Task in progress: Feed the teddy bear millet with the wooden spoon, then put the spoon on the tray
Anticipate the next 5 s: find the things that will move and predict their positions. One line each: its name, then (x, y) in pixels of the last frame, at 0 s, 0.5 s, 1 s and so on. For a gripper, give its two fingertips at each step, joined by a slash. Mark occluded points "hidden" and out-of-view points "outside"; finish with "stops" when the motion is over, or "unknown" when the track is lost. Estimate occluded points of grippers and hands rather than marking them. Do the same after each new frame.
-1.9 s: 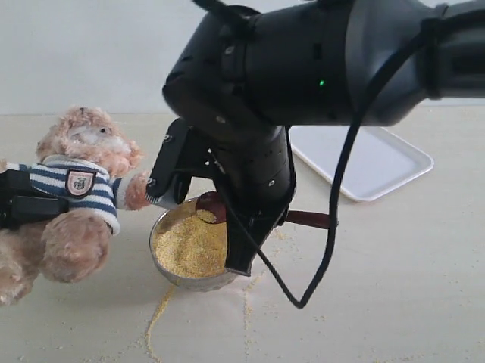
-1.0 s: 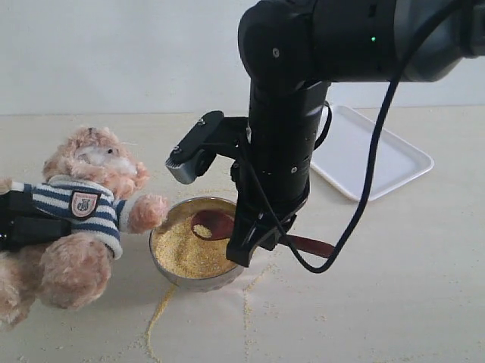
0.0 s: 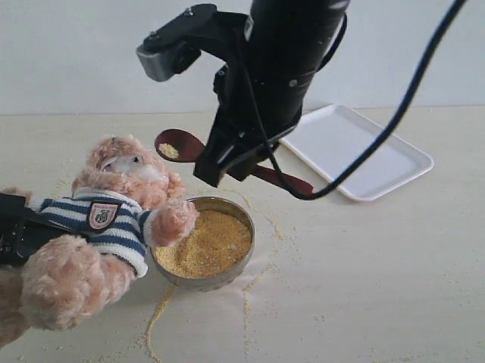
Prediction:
wooden spoon: (230, 163) (191, 158) (157, 150) (154, 149) (153, 147) hidden hidden hidden (161, 76) (242, 24) (357, 73)
robot's right gripper: (233, 177)/(238, 170) (165, 172)/(170, 164) (167, 158)/(170, 149) (175, 154)/(177, 144) (172, 154)/(173, 144) (156, 150)/(156, 139) (174, 159)/(173, 149) (174, 154)/(174, 144) (161, 78)/(164, 65) (244, 35)/(253, 25) outside

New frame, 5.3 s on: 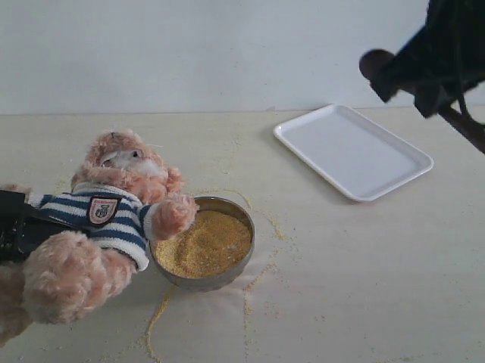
wooden spoon: (427, 102) (415, 122) (403, 141) (384, 141) (361, 127) (352, 124) (346, 128) (340, 143) (338, 154) stops
teddy bear in striped sweater: (84, 232) (84, 214) (83, 195) (83, 180) (83, 167) (89, 160) (95, 158) (97, 158) (97, 157) (99, 158) (101, 161)
robot's left gripper: (87, 252)/(98, 239) (89, 210)/(98, 195) (88, 191)/(95, 176) (103, 183)/(106, 167) (101, 187)/(104, 168) (103, 173)/(105, 153) (128, 177)/(130, 157) (128, 177)/(130, 156) (128, 177)/(130, 156) (130, 178)/(133, 158) (131, 178)/(133, 159)
robot's right gripper: (418, 105)/(429, 100) (443, 146)/(453, 143) (395, 158)/(403, 155) (394, 161)/(402, 158) (356, 131)/(363, 130) (348, 120)/(355, 119) (342, 129)/(348, 128) (338, 154)/(344, 153) (330, 160)/(350, 157) (341, 132)/(363, 129) (405, 83)/(406, 83)

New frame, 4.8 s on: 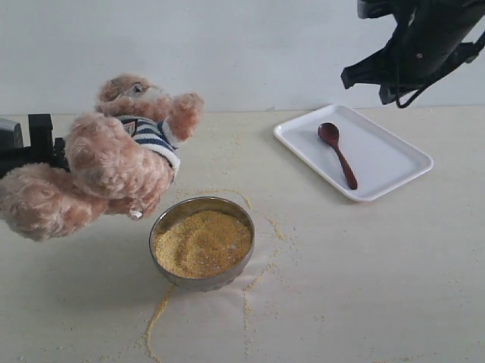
teddy bear in striped sweater: (101, 160) (102, 161) (103, 160) (103, 161) (104, 161) (106, 168) (101, 194) (103, 213) (105, 210) (105, 204) (108, 204)
robot's left gripper: (131, 178)/(133, 158) (129, 177)/(132, 159) (129, 176)/(132, 159) (129, 176)/(132, 160) (129, 176)/(132, 160) (123, 182)/(130, 169) (97, 201)/(111, 195) (103, 224)/(117, 218) (102, 226)/(123, 218) (69, 216)/(104, 196) outside/(1, 80)
robot's right gripper: (384, 100)/(386, 100) (445, 40)/(447, 40) outside outside outside outside outside stops

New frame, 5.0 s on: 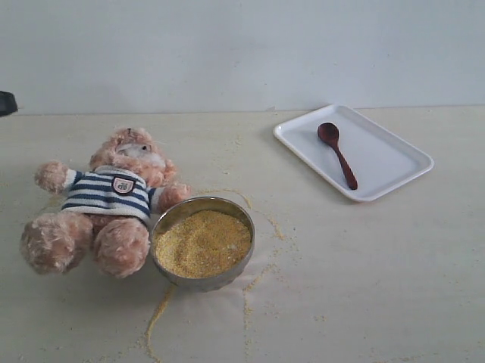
robot's left gripper: outside/(19, 95) outside outside outside outside outside outside outside stops

